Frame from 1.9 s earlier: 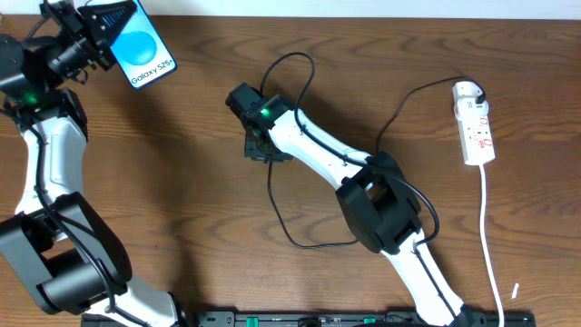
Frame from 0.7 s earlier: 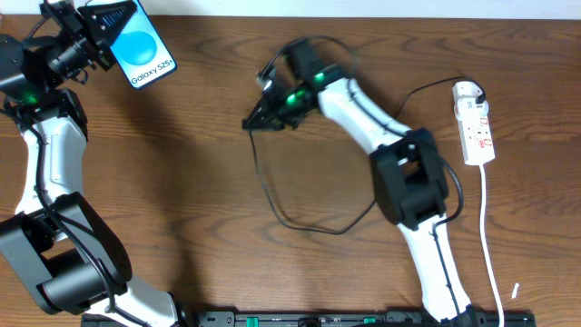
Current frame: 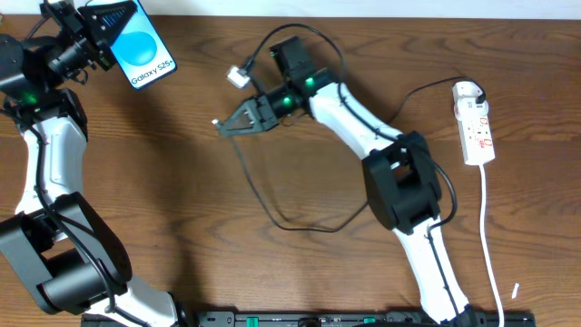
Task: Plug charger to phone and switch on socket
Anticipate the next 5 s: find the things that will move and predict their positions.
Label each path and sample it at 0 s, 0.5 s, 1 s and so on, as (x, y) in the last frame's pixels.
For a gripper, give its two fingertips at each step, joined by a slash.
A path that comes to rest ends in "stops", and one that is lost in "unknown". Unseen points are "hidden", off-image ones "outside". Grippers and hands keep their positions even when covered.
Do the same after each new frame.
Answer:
blue Galaxy smartphone: (134, 41) (134, 41) (134, 40) (133, 39) (138, 39) (148, 41) (150, 42) (149, 42) (147, 42) (144, 40) (143, 38)
black charger cable: (339, 163) (323, 145) (319, 145) (316, 144) (313, 143) (312, 142) stops
robot's left gripper: (137, 7)/(137, 6) (137, 7)/(137, 6) (137, 7)/(137, 6) (134, 3)/(133, 2) (134, 2)/(134, 1) (153, 3)/(152, 2) (154, 5)/(154, 5) (153, 5)/(152, 4) (152, 5)/(152, 4) (149, 2)/(149, 1) (147, 1)/(147, 1)
robot's right gripper: (222, 131)/(222, 131) (196, 104)/(196, 104) (195, 105)/(195, 105) (188, 107)/(188, 107) (185, 101)/(185, 101) (185, 100)/(185, 100) (184, 98)/(184, 98) (182, 97)/(182, 97) (182, 95)/(182, 95) (180, 92)/(180, 92) (179, 90)/(179, 90)

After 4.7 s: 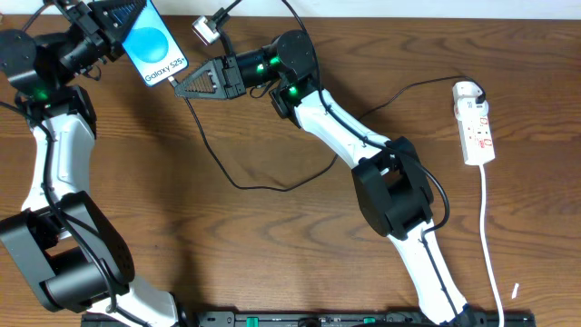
robot's left gripper: (147, 1)/(147, 0) (147, 1)/(147, 1) (148, 2)/(148, 1) (148, 2)/(148, 1) (147, 1)/(147, 1) (148, 3)/(148, 2) (157, 10)/(157, 10) (151, 10)/(151, 9) (149, 10)/(149, 9) (141, 10)/(141, 9) (141, 10)/(141, 9)
robot's right gripper: (179, 90)/(179, 90) (179, 89)/(179, 89) (174, 85)/(174, 85) (173, 85)/(173, 85) (173, 83)/(173, 83) (173, 82)/(173, 82) (174, 76)/(173, 76) (175, 87)/(174, 87) (167, 101)/(166, 101) stops

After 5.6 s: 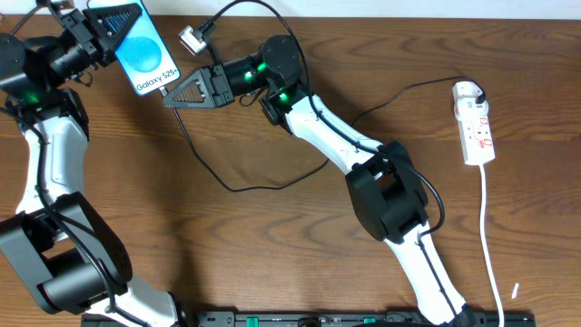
blue Galaxy smartphone: (139, 46) (140, 46) (140, 46) (144, 48) (141, 48) (138, 47) (140, 48) (154, 52) (191, 91) (207, 136) (210, 157)
black charger cable: (306, 142) (306, 142) (306, 142) (307, 142) (307, 142) (306, 142) (308, 142) (313, 146) (326, 162) (334, 179) (337, 187)
robot's left gripper: (142, 10)/(142, 9) (144, 10)/(144, 9) (145, 10)/(144, 9) (152, 12)/(152, 11) (142, 11)/(142, 11) (141, 10)/(141, 10) (141, 10)/(141, 10) (155, 18)/(155, 17) (203, 72)/(203, 71) (213, 122)/(214, 121) (210, 142)/(210, 141)
robot's right gripper: (167, 102)/(167, 102) (167, 102)/(167, 102) (168, 101)/(168, 101) (170, 94)/(169, 98) (183, 82)/(185, 88) (199, 88)/(213, 101) (241, 85)/(270, 96) (287, 60)/(330, 68) (303, 54)/(351, 59) stops

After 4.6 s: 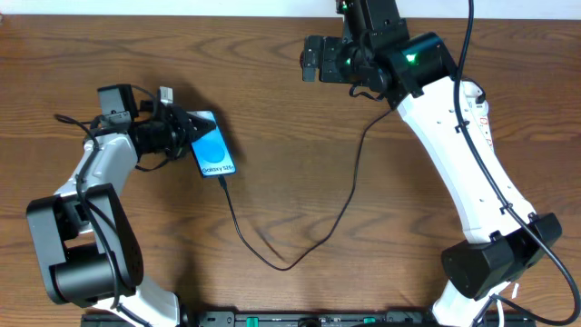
blue Galaxy smartphone: (209, 144) (210, 160) (212, 162) (211, 176) (209, 176) (207, 177) (210, 177) (215, 176) (219, 175) stops
black charger cable: (335, 183) (338, 188) (339, 189) (340, 193) (340, 193) (340, 193) (341, 193) (343, 193) stops
robot's left gripper: (212, 127)/(213, 127) (210, 143)/(211, 142) (211, 146)/(212, 145) (209, 161)/(211, 160) (208, 161)/(209, 160) (205, 162)/(210, 159) (202, 165)/(213, 157) (200, 167)/(215, 157) (199, 169)/(215, 157) (192, 169)/(220, 151) (181, 173)/(213, 156)
robot's right gripper: (305, 59)/(353, 63) (304, 57)/(352, 62) (294, 61)/(342, 64) (291, 62)/(339, 65) (291, 64)/(339, 67) (291, 64)/(340, 67) (292, 66)/(340, 68) (292, 66)/(340, 69) (292, 67)/(340, 69) (294, 70)/(342, 72) (294, 71)/(343, 73)

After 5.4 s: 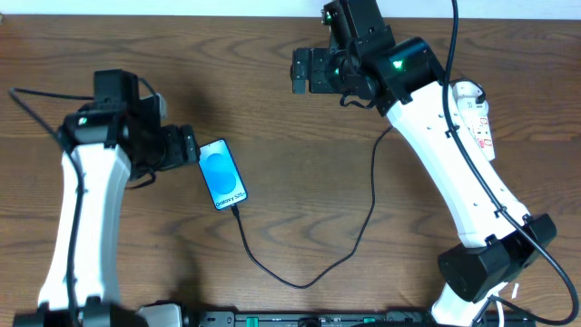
robot's left gripper: (157, 160)/(198, 150) (158, 151)/(206, 153) (159, 141)/(207, 145) stops
robot's right gripper: (295, 72)/(344, 74) (296, 74)/(344, 76) (304, 85)/(353, 86) (326, 115)/(376, 113) (373, 123)/(426, 124) (448, 118)/(501, 133) (516, 115)/(563, 142) (508, 93)/(552, 109) (484, 107)/(520, 122) (482, 98)/(517, 108) (477, 100)/(512, 109)

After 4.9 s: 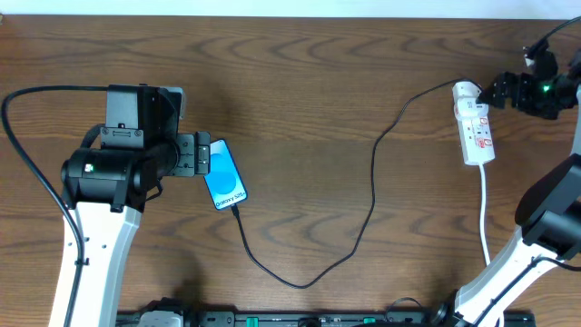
robot's right gripper: (480, 97)/(515, 106) (465, 109)/(497, 118) (460, 104)/(489, 115) (453, 102)/(485, 111) (453, 103)/(484, 112) (453, 103)/(484, 114) (448, 110)/(479, 121) (448, 109)/(479, 120) (455, 106)/(486, 117) (458, 105)/(488, 118) (451, 104)/(481, 118)

